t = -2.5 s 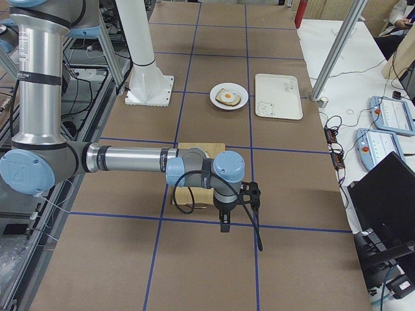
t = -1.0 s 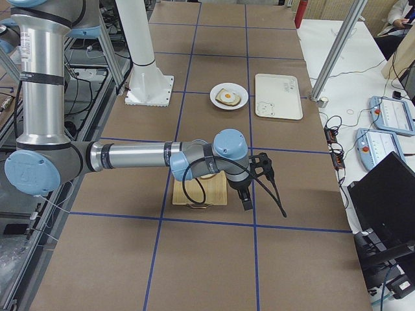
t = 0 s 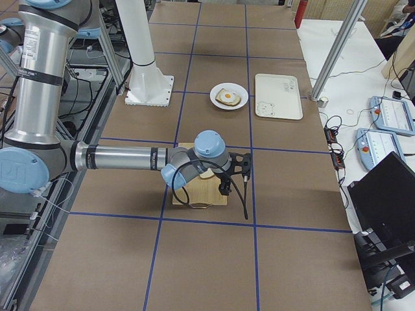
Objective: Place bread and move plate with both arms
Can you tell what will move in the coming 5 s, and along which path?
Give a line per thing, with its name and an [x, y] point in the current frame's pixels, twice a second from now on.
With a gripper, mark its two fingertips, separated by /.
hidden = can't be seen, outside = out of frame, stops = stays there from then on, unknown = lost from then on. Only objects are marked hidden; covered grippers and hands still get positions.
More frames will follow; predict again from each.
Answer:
robot's right gripper: [231, 170]/[228, 190] [220, 164]/[216, 182] [209, 167]/[206, 181] [204, 170]/[202, 180] [205, 171]/[203, 181] [206, 172]/[204, 180] [205, 174]/[204, 177] [203, 173]/[203, 174] [205, 165]/[205, 166] [214, 150]/[214, 151] [232, 130]/[232, 131]

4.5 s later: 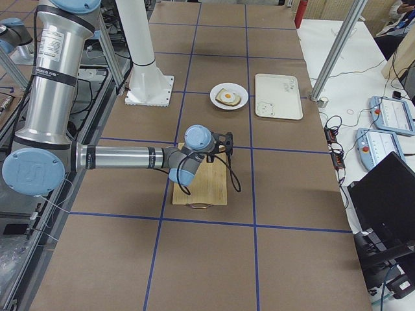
robot's left gripper: outside outside outside outside outside outside outside outside outside outside [252, 13]/[251, 14]
robot's right gripper: [214, 150]/[214, 150] [233, 129]/[233, 130] [246, 97]/[246, 97] [238, 88]/[238, 89] [232, 86]/[233, 87] [233, 87]/[234, 88] [236, 93]/[236, 93] [238, 95]/[240, 98] [242, 91]/[247, 104] [265, 112]/[268, 126] [274, 153]/[282, 169]

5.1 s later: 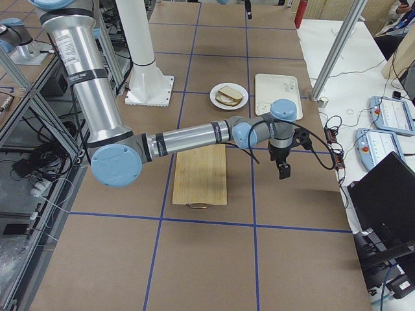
robot's left gripper: [251, 17]/[251, 17] [241, 50]/[242, 49] [232, 75]/[233, 72] [233, 80]/[234, 79] [233, 83]/[234, 82] [231, 85]/[231, 85] [230, 86]/[231, 86] [228, 88]/[229, 88] stops
robot's right gripper: [274, 158]/[282, 174] [254, 188]/[261, 209] [241, 197]/[247, 220] stops

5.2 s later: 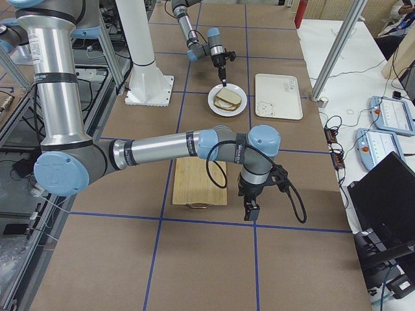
plain bread slice: [229, 97] [245, 90] [262, 84] [275, 80] [278, 84] [281, 87] stops
white round plate: [227, 100] [244, 93] [262, 87] [275, 83] [279, 87] [282, 90] stops
toast with fried egg: [226, 102] [244, 95] [261, 89] [275, 85] [278, 89] [281, 92] stops
robot's left gripper: [226, 87]/[226, 87] [231, 81]/[231, 81] [247, 73]/[247, 73] [266, 75]/[267, 75] [272, 82]/[273, 82] [266, 78]/[272, 75] [252, 66]/[256, 69] [257, 30]/[253, 40] outside/[255, 3] outside outside
robot's right gripper: [241, 197]/[247, 219] [239, 198]/[245, 220] [238, 199]/[244, 221] [238, 199]/[243, 221] [238, 199]/[243, 221] [238, 199]/[243, 221] [238, 198]/[244, 221] [237, 198]/[242, 221] [236, 199]/[241, 222] stops

